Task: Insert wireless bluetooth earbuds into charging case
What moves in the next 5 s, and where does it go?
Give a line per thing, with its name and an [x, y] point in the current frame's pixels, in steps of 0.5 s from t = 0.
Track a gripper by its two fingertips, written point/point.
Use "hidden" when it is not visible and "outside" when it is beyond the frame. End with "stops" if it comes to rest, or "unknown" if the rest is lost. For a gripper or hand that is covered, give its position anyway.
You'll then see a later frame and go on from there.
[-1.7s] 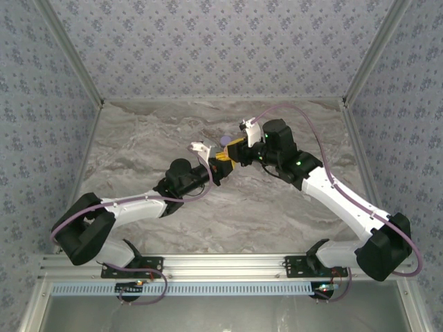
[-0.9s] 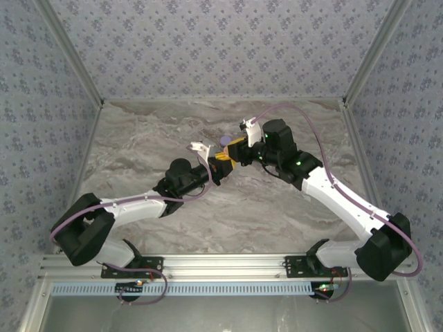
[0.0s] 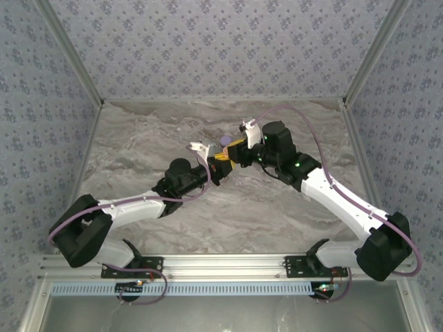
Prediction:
robot's right gripper: [227, 144]/[230, 141] [227, 147]/[231, 144] [226, 152]/[230, 149] [223, 152]/[230, 148] [226, 149]/[235, 144] [239, 146]/[244, 144] [235, 151]/[238, 149] [232, 153]/[234, 151] [229, 156]/[231, 154] [227, 157]/[230, 155] [226, 160]/[227, 158]

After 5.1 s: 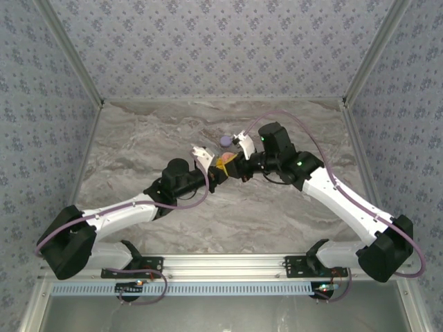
round pink charging case: [228, 158] [230, 161] [232, 164] [234, 166] [235, 170] [230, 164] [223, 157] [222, 162] [224, 166] stops
robot's left gripper: [229, 162]/[231, 165] [228, 163]/[231, 165] [229, 163]/[231, 166] [234, 170]/[236, 174] [234, 170]/[236, 174] [231, 168]/[234, 171] [220, 157]/[223, 157] [224, 168]/[227, 167] [225, 169]/[229, 168] [211, 166]/[224, 165] [182, 153]/[197, 154]
robot's right gripper: [222, 163]/[223, 161] [221, 162]/[223, 160] [240, 149]/[243, 147] [238, 153]/[239, 152] [234, 156]/[236, 155] [238, 155]/[241, 154] [255, 150]/[259, 150] [257, 152]/[260, 151] [257, 154]/[261, 153] [262, 154]/[270, 154] [284, 159]/[297, 158]

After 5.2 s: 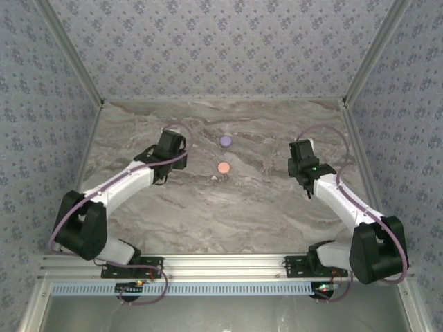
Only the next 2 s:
robot's left gripper: [165, 153]/[181, 155] [128, 162]/[149, 161] [121, 167]/[144, 164] [130, 159]/[152, 159] [129, 158]/[152, 157]
robot's right gripper: [296, 161]/[310, 161] [312, 159]/[329, 162] [309, 161]/[327, 164] [304, 156]/[322, 158] [295, 158]/[319, 159]

